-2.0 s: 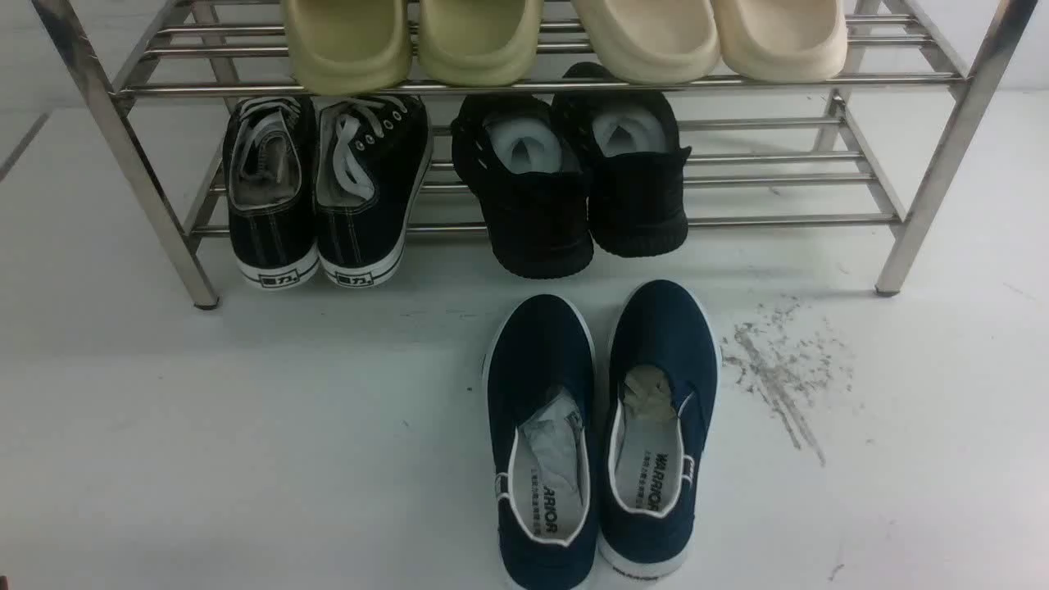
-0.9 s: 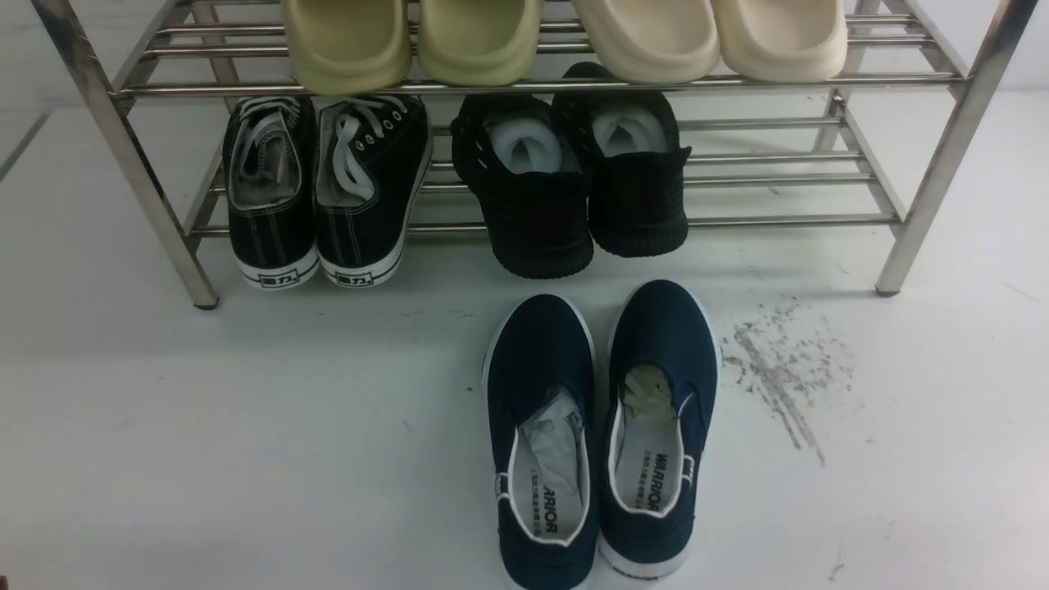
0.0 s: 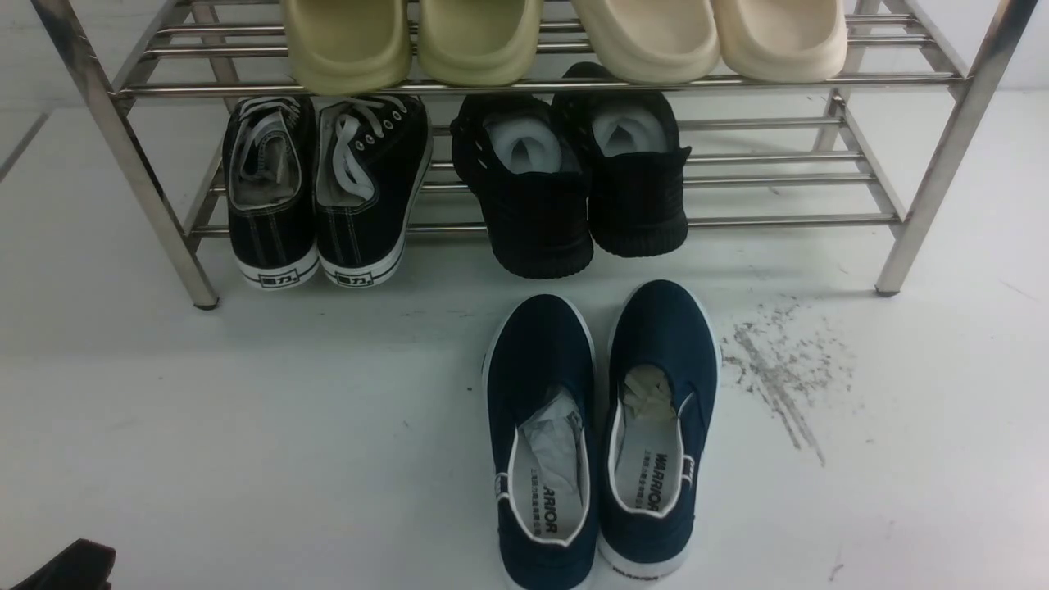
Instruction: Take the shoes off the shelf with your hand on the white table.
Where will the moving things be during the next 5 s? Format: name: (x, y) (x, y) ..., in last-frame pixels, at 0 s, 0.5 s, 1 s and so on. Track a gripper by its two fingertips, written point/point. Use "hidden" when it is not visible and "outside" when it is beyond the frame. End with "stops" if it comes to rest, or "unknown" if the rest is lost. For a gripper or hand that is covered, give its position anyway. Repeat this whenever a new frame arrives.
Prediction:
black canvas sneaker with white laces: (272, 187) (272, 187) (272, 187) (272, 187) (272, 187) (272, 184) (273, 181) (240, 186) (181, 324) (280, 393) (264, 406)
robot's left gripper: outside/(88, 561) (72, 577)/(73, 548) outside (55, 338)/(55, 338) (160, 204)/(164, 202) (195, 200)/(247, 171) (222, 241)/(265, 217) (188, 206)/(190, 206) (59, 326)/(62, 326) (188, 421)/(191, 420) (168, 448)/(201, 439)

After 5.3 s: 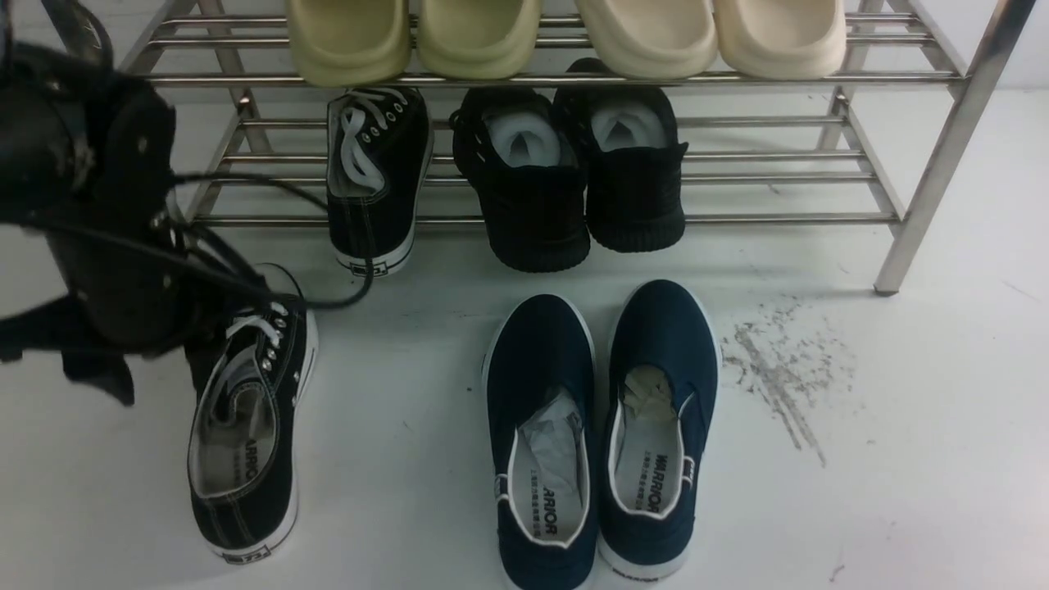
black canvas sneaker with white laces: (377, 177) (377, 177) (377, 177) (377, 179) (349, 211) (393, 316) (393, 395) (394, 409) (395, 420) stops
robot's left gripper: (134, 409)/(197, 396) (247, 219)/(299, 203) (284, 191)/(344, 167) (324, 212)/(357, 198) (292, 221)/(294, 220) (316, 319)/(319, 319) (334, 415)/(337, 414) (310, 442)/(358, 429) (193, 351)/(260, 342) outside/(0, 478) (130, 437)/(133, 437)

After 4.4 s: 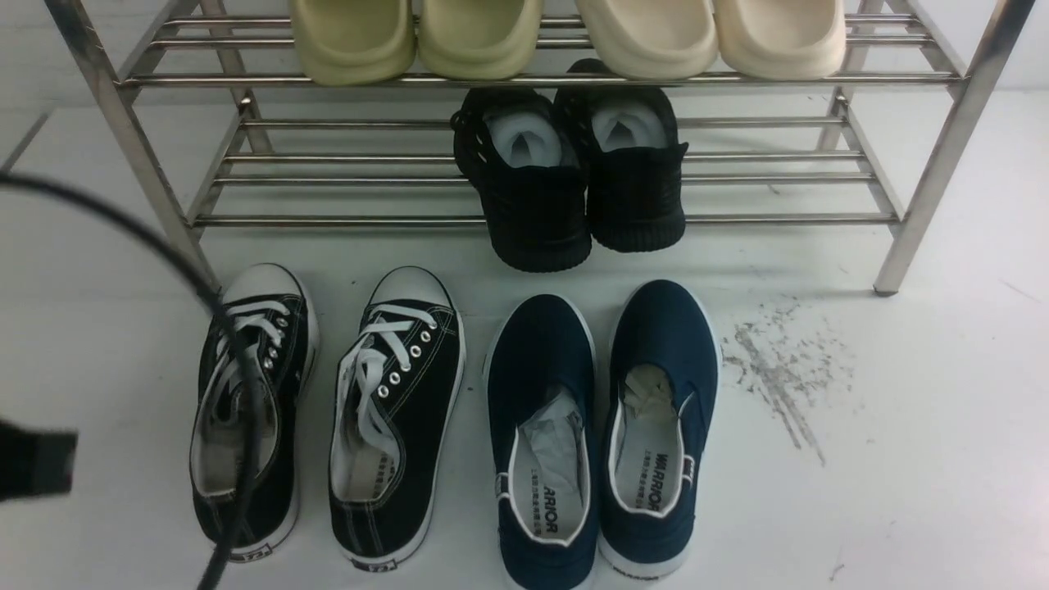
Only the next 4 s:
robot's left gripper: (15, 436)/(16, 436) (127, 431)/(130, 431) (133, 433)/(137, 432) (101, 456)/(107, 456) outside (17, 587)/(27, 585) outside stops

